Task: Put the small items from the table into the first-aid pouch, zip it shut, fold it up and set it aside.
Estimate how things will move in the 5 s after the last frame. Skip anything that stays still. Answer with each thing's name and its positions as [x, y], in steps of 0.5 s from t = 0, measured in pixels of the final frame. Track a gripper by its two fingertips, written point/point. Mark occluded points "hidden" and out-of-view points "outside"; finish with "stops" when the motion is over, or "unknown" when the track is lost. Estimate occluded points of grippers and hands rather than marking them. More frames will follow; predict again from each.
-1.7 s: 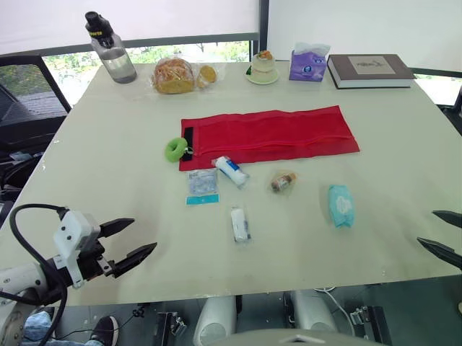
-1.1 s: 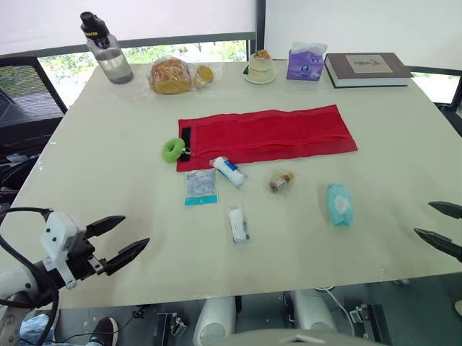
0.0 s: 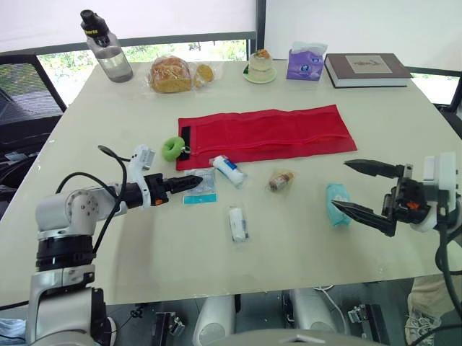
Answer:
clear packet with blue strip: [201, 187] [203, 182] [206, 176] [227, 164] [261, 146] [259, 146] [262, 148] stops
bandage roll with blue label: [230, 172] [238, 167] [246, 163] stops
left gripper: [199, 180]/[203, 178] [198, 178]/[201, 176] [197, 175]/[200, 173] [217, 163]/[219, 162] [250, 146]/[252, 145] [249, 147]/[251, 145] [252, 148]/[254, 146] stops
right gripper: [344, 163]/[331, 201] [330, 156]/[316, 193] [317, 150]/[302, 185] [299, 149]/[282, 175] [279, 153]/[257, 163] [274, 147]/[269, 149] [275, 149]/[258, 155] [272, 151]/[259, 155] [270, 151]/[260, 154] [272, 153]/[251, 157] [266, 155]/[253, 157]

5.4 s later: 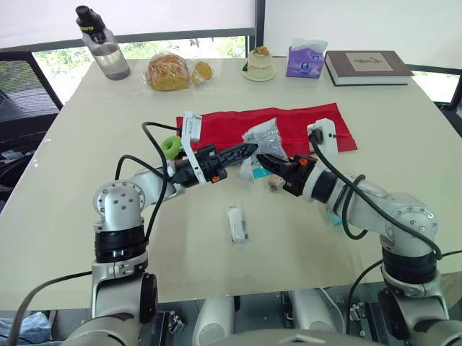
red first-aid pouch with green ring pull: [264, 136] [264, 136] [264, 136] [264, 136] [265, 135] [268, 135] [285, 141] [290, 145] [289, 145] [285, 143] [280, 143]
clear packet with blue strip: [266, 148] [275, 148] [280, 154] [280, 155] [279, 155] [278, 155] [277, 159] [263, 171] [254, 173] [254, 174] [264, 172]
bandage roll with blue label: [247, 161] [247, 161] [247, 161] [247, 161] [247, 161] [250, 163] [263, 171] [272, 171] [275, 170] [273, 169] hidden
left gripper: [256, 147]/[258, 145] [240, 147]/[245, 143] [197, 138]/[218, 147] [186, 127]/[209, 157] [194, 123]/[212, 147] [205, 138]/[209, 142] [229, 149]/[231, 151] [233, 152]/[235, 154] [230, 152]/[232, 154] [225, 149]/[227, 151] [219, 149]/[221, 151]
right gripper: [260, 156]/[256, 156] [269, 157]/[266, 156] [274, 162]/[271, 161] [274, 163]/[271, 162] [274, 163]/[271, 162] [273, 163]/[270, 162] [272, 167]/[269, 166] [258, 176]/[255, 176] [249, 176]/[246, 176] [249, 176]/[246, 176] [259, 174]/[256, 174]

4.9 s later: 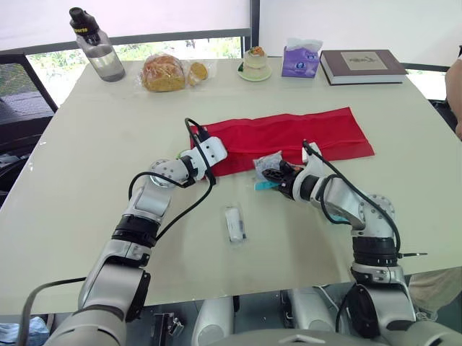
red first-aid pouch with green ring pull: [282, 143] [274, 143] [270, 144] [266, 144] [263, 142] [262, 140] [265, 138] [271, 142] [276, 145] stops
clear packet with blue strip: [269, 171] [241, 178] [234, 178] [231, 174] [228, 172] [225, 175] [225, 174] [231, 165] [233, 166] [232, 169] [235, 170]
left gripper: [220, 149]/[222, 151] [213, 146]/[215, 149] [215, 151]/[217, 153] [218, 156]/[220, 158] [220, 157]/[222, 159] [221, 155]/[223, 157] [223, 156]/[225, 158] [226, 157]/[227, 159] [227, 157]/[228, 159] stops
right gripper: [265, 172]/[262, 172] [237, 181]/[234, 182] [230, 180]/[227, 181] [226, 175]/[224, 175] [223, 172]/[221, 173] [220, 175]/[217, 176] [219, 172]/[217, 173] [225, 163]/[223, 165] [230, 160]/[226, 162] [229, 162]/[224, 162] [234, 168]/[229, 167]

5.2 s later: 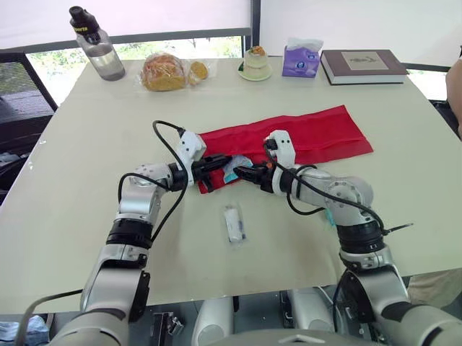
red first-aid pouch with green ring pull: [276, 146] [276, 146] [276, 146] [275, 146] [271, 143] [262, 144] [250, 147] [238, 150] [239, 148] stops
clear packet with blue strip: [238, 169] [235, 169] [234, 169] [229, 165] [222, 157] [211, 155] [196, 157] [181, 159] [182, 155] [183, 151] hidden
left gripper: [231, 156]/[232, 159] [231, 156]/[232, 158] [231, 159]/[232, 161] [231, 160]/[232, 162] [231, 160]/[232, 162] [221, 160]/[222, 163] [205, 162]/[206, 165] [189, 164]/[191, 167] [201, 156]/[206, 170] [214, 147]/[222, 173] [230, 142]/[235, 155]
right gripper: [238, 170]/[233, 169] [236, 166]/[233, 167] [236, 167]/[234, 168] [230, 165]/[228, 167] [224, 158]/[222, 160] [244, 154]/[239, 159] [279, 153]/[270, 162] [314, 152]/[302, 166] [322, 155]/[304, 176] [329, 158]/[305, 185] [330, 160]/[305, 187]

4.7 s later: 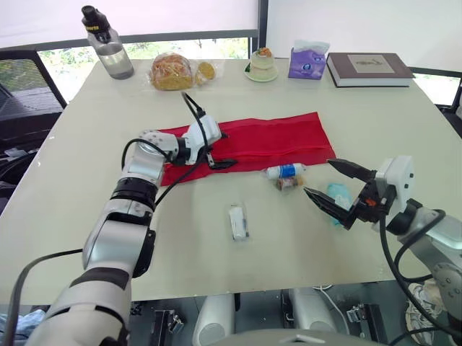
red first-aid pouch with green ring pull: [240, 147] [240, 147] [240, 147] [242, 146] [243, 146] [244, 146] [249, 146] [258, 148] [266, 151] stops
bandage roll with blue label: [285, 171] [285, 171] [285, 171] [285, 171] [285, 171] [285, 169] [289, 164] [287, 160] [274, 155] [265, 151] [262, 148]
left gripper: [229, 136]/[238, 161] [230, 147]/[232, 151] [230, 152]/[232, 154] [232, 152]/[234, 154] [233, 152]/[235, 154] [236, 152]/[237, 154] [243, 151]/[244, 153] [253, 152]/[255, 154] [261, 153]/[262, 155] stops
right gripper: [326, 160]/[303, 188] [332, 160]/[307, 187] [346, 161]/[324, 192] [320, 150]/[309, 180] [300, 146]/[297, 174] [296, 156]/[293, 172] [302, 161]/[299, 165] [297, 159]/[295, 163] [278, 154]/[275, 159] [268, 153]/[264, 158] [266, 153]/[262, 157]

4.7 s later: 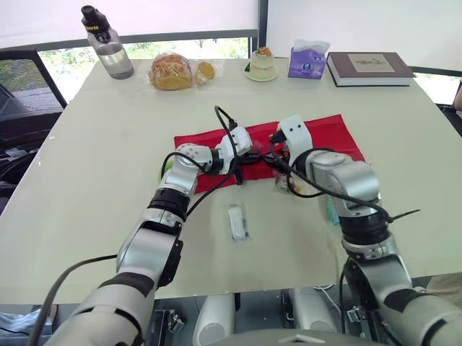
red first-aid pouch with green ring pull: [268, 152] [268, 152] [267, 152] [267, 151] [265, 151] [257, 151] [244, 151] [238, 152] [241, 152] stops
bandage roll with blue label: [263, 150] [261, 148] [259, 145] [257, 143] [256, 142] [248, 142] [236, 141] [230, 142] [233, 143] stops
left gripper: [262, 156]/[263, 158] [262, 156]/[263, 158] [261, 156]/[263, 158] [261, 156]/[262, 159] [257, 156]/[259, 159] [247, 157]/[248, 159] [233, 158]/[234, 160] [226, 159]/[227, 161] [231, 159]/[232, 162] stops
right gripper: [267, 154]/[263, 158] [266, 153]/[262, 157] [264, 153]/[261, 156] [263, 153]/[260, 156] [271, 152]/[268, 155] [318, 153]/[314, 167] [389, 153]/[385, 192] [376, 157]/[380, 201] [290, 178]/[301, 220] [271, 191]/[279, 219] [252, 204]/[258, 219]

